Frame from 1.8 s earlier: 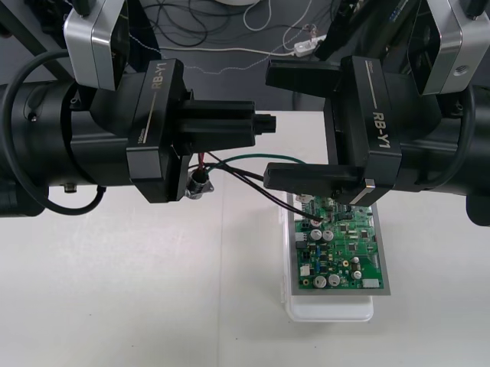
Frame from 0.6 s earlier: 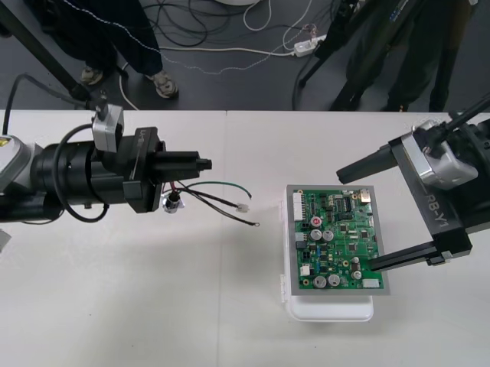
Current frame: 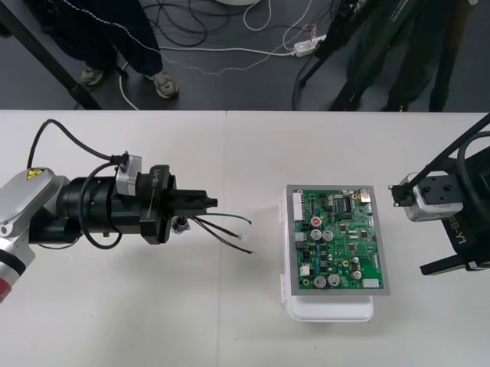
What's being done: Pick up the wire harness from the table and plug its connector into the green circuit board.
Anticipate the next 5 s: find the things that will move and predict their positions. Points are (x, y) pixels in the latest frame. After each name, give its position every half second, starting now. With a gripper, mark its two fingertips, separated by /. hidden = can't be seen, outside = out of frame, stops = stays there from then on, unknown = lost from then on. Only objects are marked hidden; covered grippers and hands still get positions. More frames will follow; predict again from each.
wire harness with black connector: (209, 225) (215, 234) (222, 243) (234, 248) (247, 250) (255, 251) (258, 252) (260, 252) stops
robot's left gripper: (202, 210)/(203, 204) (203, 230)/(204, 224) (218, 238)/(218, 232) (232, 242)/(232, 236) (249, 242)/(249, 236) (258, 242)/(259, 236) (264, 245)/(265, 239) (271, 245)/(271, 239) (273, 248)/(273, 242) (274, 249)/(274, 243) (278, 250)/(278, 244)
robot's right gripper: (423, 262)/(399, 197) (419, 242)/(398, 182) (422, 236)/(405, 182) (415, 233)/(400, 182) (411, 238)/(400, 189) (402, 251)/(392, 203) (394, 253)/(385, 205) (390, 255)/(377, 207) (389, 255)/(377, 207) (390, 260)/(377, 213) (387, 263)/(378, 215)

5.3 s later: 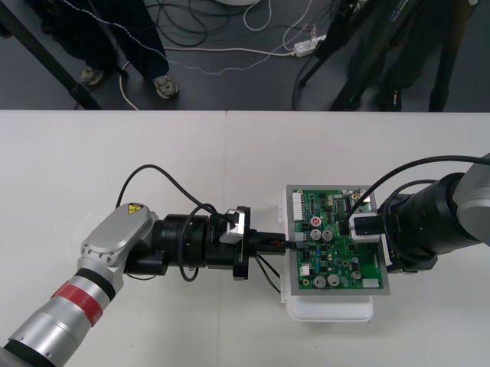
robot's left gripper: (280, 252)/(280, 246) (281, 253)/(281, 247) (282, 252)/(282, 246) (282, 252)/(282, 246) (284, 252)/(285, 246) (290, 252)/(290, 246) (290, 252)/(290, 246) (292, 270)/(293, 234) (284, 267)/(284, 226) (235, 255)/(239, 214) (192, 229)/(200, 186)

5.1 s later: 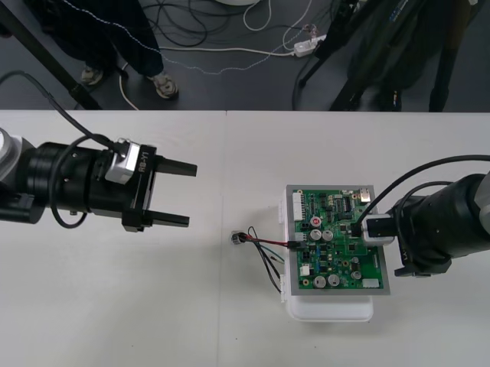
robot's left gripper: (185, 222)/(192, 179) (158, 204)/(169, 154) (136, 190)/(149, 135) (132, 183)/(144, 125) (129, 177)/(140, 120) (118, 148)/(124, 97) (125, 114)/(127, 65) (127, 117)/(130, 68) stops
robot's right gripper: (397, 266)/(388, 217) (400, 247)/(391, 193) (392, 232)/(374, 173) (385, 214)/(362, 146) (386, 227)/(360, 151) stops

